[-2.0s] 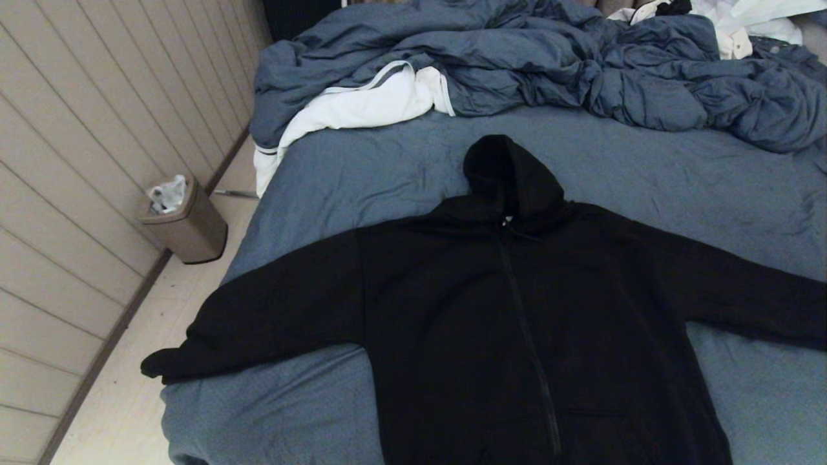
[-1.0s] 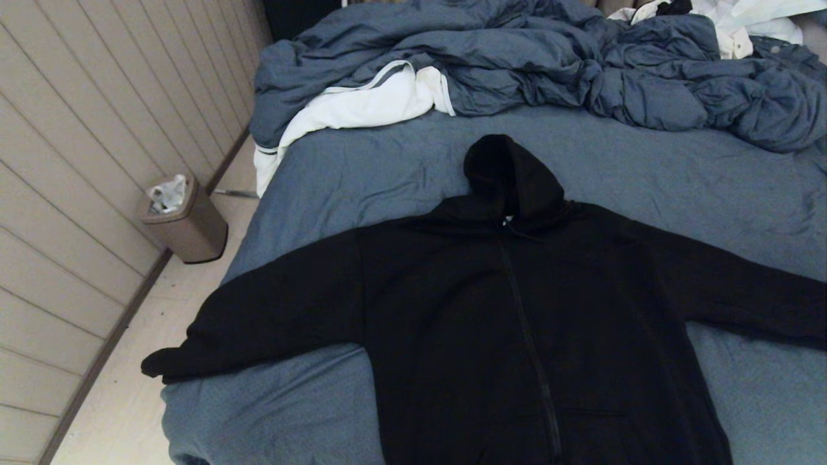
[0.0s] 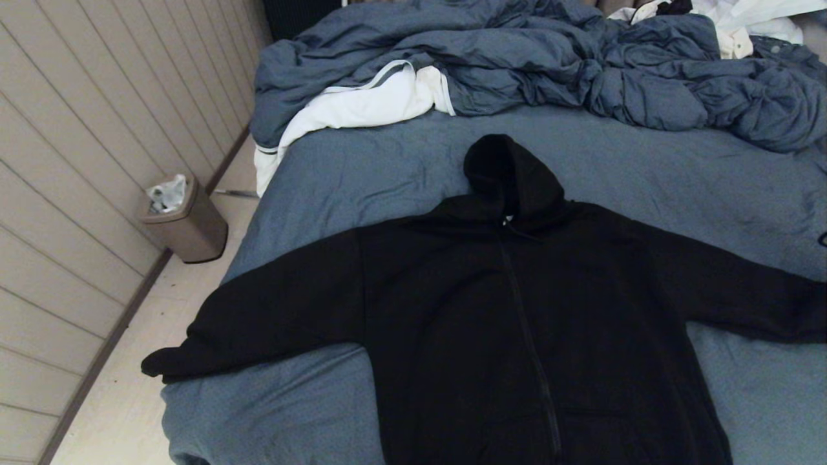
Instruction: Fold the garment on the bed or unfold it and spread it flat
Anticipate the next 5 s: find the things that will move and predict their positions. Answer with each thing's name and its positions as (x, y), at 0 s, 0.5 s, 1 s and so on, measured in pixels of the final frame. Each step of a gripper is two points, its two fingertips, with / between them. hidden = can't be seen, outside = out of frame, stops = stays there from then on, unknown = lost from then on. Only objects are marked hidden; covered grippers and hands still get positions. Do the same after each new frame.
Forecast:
black zip-up hoodie: (516, 323) (510, 320) (501, 319) (496, 319) (493, 319) stops
robot's right gripper: outside (732, 181)/(734, 181) (601, 127)/(603, 127) (531, 132)/(533, 132) (482, 139)/(485, 138) (468, 179)/(470, 179) (451, 220)/(452, 220) (414, 240)/(445, 229) (433, 203)/(476, 192) (607, 152)/(610, 152) (740, 179)/(743, 179)

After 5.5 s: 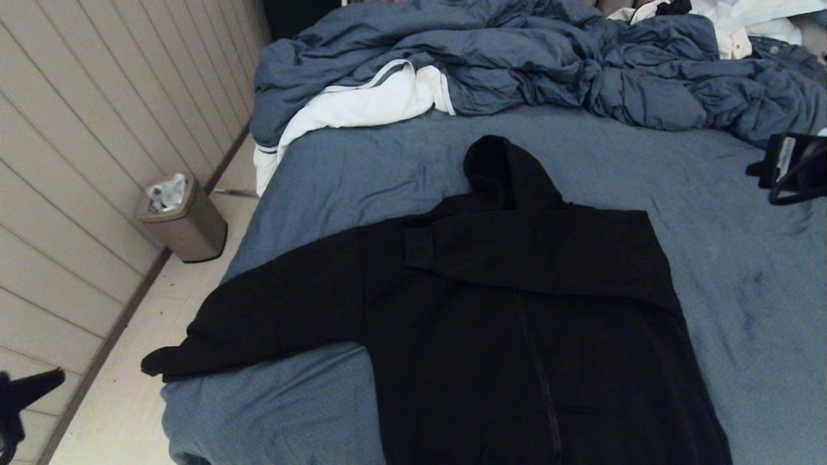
black zip-up hoodie: (491, 324) (491, 324) (491, 324) (491, 324) (491, 324) (491, 324) (491, 324) (492, 323) (494, 320) (507, 318) (517, 318)
robot's left gripper: (50, 377)/(52, 377) (73, 361)/(74, 361) (114, 383)/(127, 373) (119, 372)/(153, 348) (140, 387)/(181, 360) (162, 386)/(205, 359) (176, 370)/(198, 356) (176, 337)/(177, 337) (190, 253)/(191, 252) (291, 207)/(292, 207) (399, 194)/(400, 194)
robot's right gripper: (750, 173)/(753, 173) (754, 163)/(756, 163) (740, 160)/(742, 161) (735, 148)/(738, 148) (727, 146)/(729, 147) (726, 147)/(729, 147) (727, 146)/(730, 146) (731, 152)/(734, 152) (734, 157)/(737, 157) (739, 168)/(741, 169) (749, 171)/(752, 172)

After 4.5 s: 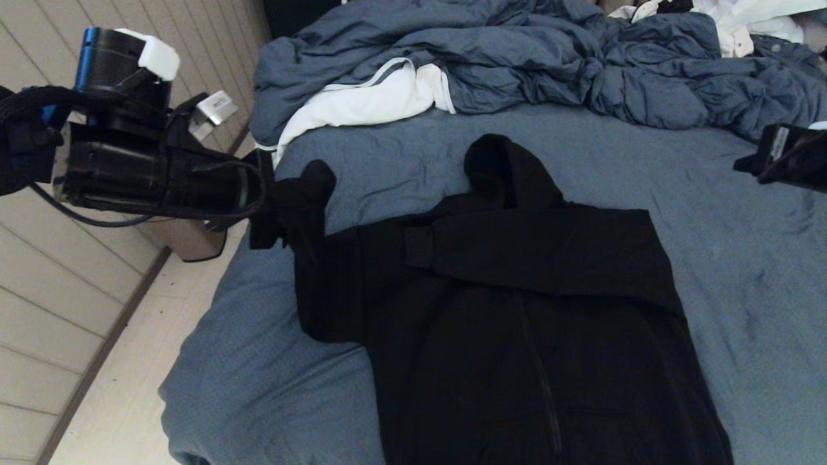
black zip-up hoodie: (508, 318) (518, 318) (524, 321) (527, 324) stops
robot's left gripper: (300, 205)/(301, 204) (405, 196)/(407, 196) (489, 242)/(491, 242) (511, 261)/(513, 261) (509, 264)/(511, 264) (512, 267)/(525, 268) (515, 272)/(577, 279) (489, 257)/(563, 268) (513, 272)/(604, 294) (454, 250)/(546, 264) (347, 284)/(359, 284)
robot's right gripper: (739, 170)/(741, 170) (749, 171)/(752, 172) (755, 176)/(757, 177) (752, 180)/(754, 181) (751, 182)/(754, 182) (753, 178)/(755, 179) (753, 179)/(756, 179) (749, 185)/(751, 186) (718, 206)/(720, 207) (682, 227)/(684, 228) (613, 263)/(615, 263)

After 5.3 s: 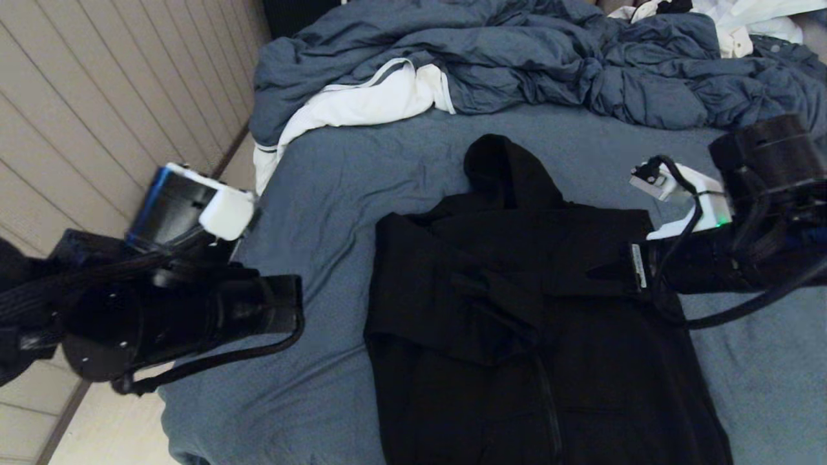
robot's left gripper: (287, 296)/(288, 296) (226, 306)/(227, 306) (229, 317)/(230, 316) (233, 322)/(235, 322) (233, 323)/(235, 323) (234, 325)/(235, 324) (235, 324)/(237, 324) (236, 321)/(238, 321) (238, 325)/(239, 324) stops
robot's right gripper: (591, 279)/(593, 279) (520, 268)/(545, 261) (475, 296)/(518, 270) (470, 308)/(519, 274) (464, 303)/(508, 273) (488, 285)/(491, 283) (514, 254)/(517, 253) (564, 250)/(568, 249) (586, 294)/(589, 293) (583, 304)/(587, 303) (591, 315)/(594, 314)

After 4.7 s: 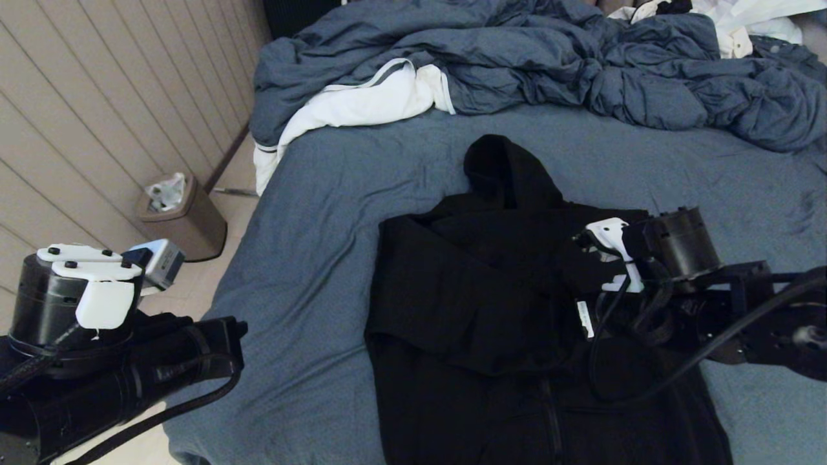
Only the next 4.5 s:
robot's left gripper: (239, 326)/(241, 326) (242, 327)/(243, 327) (242, 328)/(244, 328) (248, 332)/(250, 332) (262, 356)/(263, 356) (280, 380)/(282, 380) (289, 395)/(291, 395) (291, 400)/(293, 400) (312, 377)/(313, 377) (322, 336)/(323, 336)
robot's right gripper: (583, 307)/(587, 306) (587, 318)/(604, 314) (581, 322)/(633, 310) (581, 300)/(607, 295) (589, 331)/(592, 331) (642, 384)/(645, 384) (691, 445)/(694, 445) outside (710, 430)/(712, 431) (711, 375)/(713, 376)

